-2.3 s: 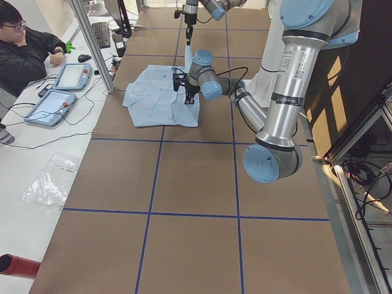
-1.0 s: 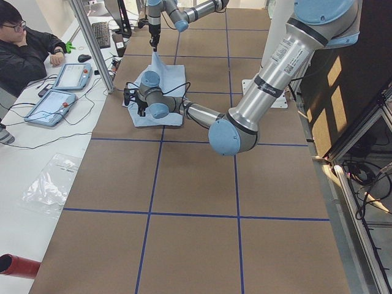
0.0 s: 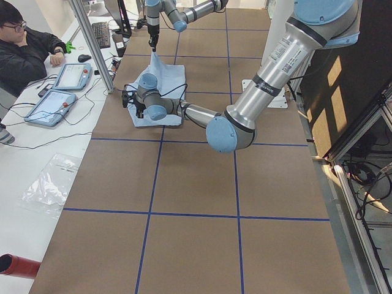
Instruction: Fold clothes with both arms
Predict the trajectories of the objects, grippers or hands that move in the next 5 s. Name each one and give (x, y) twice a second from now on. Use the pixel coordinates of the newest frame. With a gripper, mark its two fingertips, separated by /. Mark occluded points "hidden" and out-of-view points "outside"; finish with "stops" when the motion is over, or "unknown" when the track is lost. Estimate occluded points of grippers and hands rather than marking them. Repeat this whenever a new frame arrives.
light blue shirt: (157, 96) (157, 97) (157, 97) (157, 97) (157, 97) (157, 97) (157, 97) (157, 97) (157, 97) (167, 89) (178, 81)
robot's left gripper: (138, 115)/(138, 115) (137, 116)/(137, 111) (141, 117)/(140, 102) (144, 115)/(143, 100) (144, 114)/(143, 100) (144, 115)/(143, 100) (145, 115)/(143, 101) (144, 116)/(143, 101) (144, 115)/(143, 100) (146, 114)/(145, 99) (150, 112)/(148, 96)
robot's right gripper: (155, 52)/(155, 52) (153, 54)/(155, 52) (157, 55)/(160, 50) (175, 62)/(176, 57) (183, 68)/(183, 63) (182, 68)/(183, 65) (182, 69)/(183, 65) (182, 68)/(183, 66) (183, 66)/(183, 66) (192, 58)/(192, 58) (215, 50)/(215, 50)

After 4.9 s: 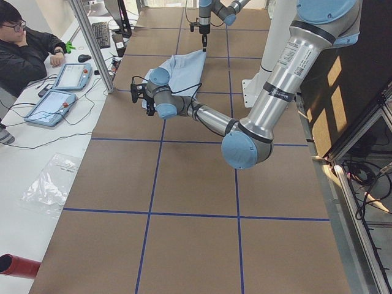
light blue shirt: (176, 81) (189, 79) (202, 77) (209, 76) (209, 76) (209, 77) (209, 77) (209, 77) (209, 77) (207, 78) (199, 83)
robot's left gripper: (149, 113)/(147, 97) (155, 109)/(154, 94) (159, 108)/(158, 93) (177, 103)/(174, 89) (194, 102)/(190, 91) (192, 105)/(189, 97) (192, 106)/(189, 98) (194, 105)/(191, 97) (195, 103)/(194, 100) (189, 101)/(189, 101) (168, 106)/(168, 106)
robot's right gripper: (210, 51)/(210, 51) (241, 53)/(241, 53) (245, 54)/(244, 53) (223, 52)/(221, 48) (211, 52)/(210, 48) stops

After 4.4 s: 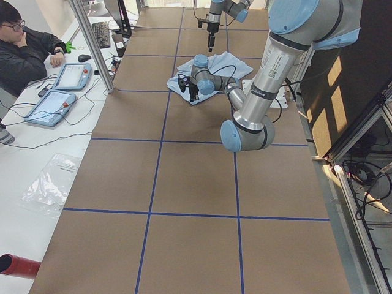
light blue shirt: (209, 77) (201, 82) (193, 87) (191, 87) (189, 88) (188, 88) stops
robot's left gripper: (193, 101)/(193, 101) (173, 106)/(173, 105) (152, 103)/(152, 103) (142, 100)/(142, 100) (140, 101)/(139, 95) (142, 109)/(143, 96) (153, 111)/(153, 97) stops
robot's right gripper: (210, 53)/(209, 48) (210, 52)/(209, 48) (209, 52)/(208, 48) (209, 52)/(208, 48) (208, 53)/(207, 49) (211, 59)/(210, 53) (216, 73)/(213, 65) (217, 79)/(213, 70) (218, 81)/(214, 71) (215, 79)/(210, 70) (211, 74)/(207, 64)

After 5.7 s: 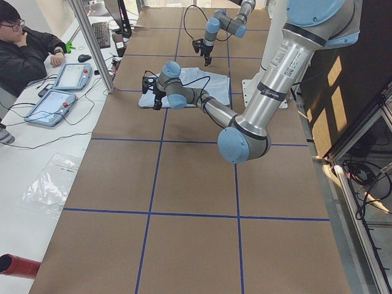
robot's left gripper: (154, 109)/(155, 95) (155, 108)/(156, 94) (159, 105)/(159, 91) (187, 98)/(185, 84) (211, 99)/(207, 87) (223, 103)/(218, 91) (230, 105)/(224, 95) (230, 105)/(225, 96) (230, 106)/(225, 98) stops
robot's right gripper: (205, 66)/(201, 57) (198, 69)/(194, 61) (195, 77)/(191, 69) (199, 72)/(196, 65) (206, 66)/(204, 60) (207, 64)/(206, 59) stops

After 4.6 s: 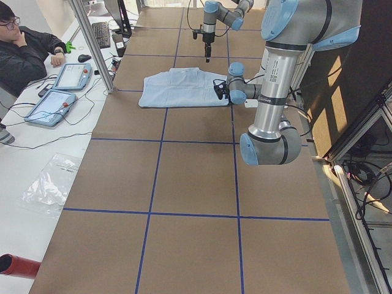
robot's right gripper: (207, 63)/(206, 58) (207, 63)/(206, 58) (207, 63)/(206, 58) (208, 64)/(208, 59) (217, 74)/(220, 68) (221, 78)/(226, 72) (224, 81)/(230, 74) stops

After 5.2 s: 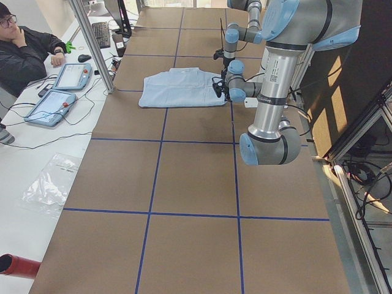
robot's left gripper: (226, 100)/(226, 100) (226, 101)/(226, 100) (226, 101)/(226, 101) (226, 101)/(226, 101) (226, 101)/(226, 101) (226, 101)/(226, 101) (226, 101)/(226, 101) (226, 102)/(226, 102) (225, 99)/(225, 99) (229, 90)/(229, 89) (238, 80)/(238, 80)
robot's right gripper: (224, 82)/(229, 76) (225, 82)/(229, 77) (225, 82)/(229, 78) (225, 82)/(228, 78) (225, 82)/(228, 78) (225, 82)/(228, 78) (224, 80)/(226, 78) (224, 79)/(224, 79) (224, 77)/(224, 77) (226, 74)/(226, 74) (233, 67)/(234, 67)

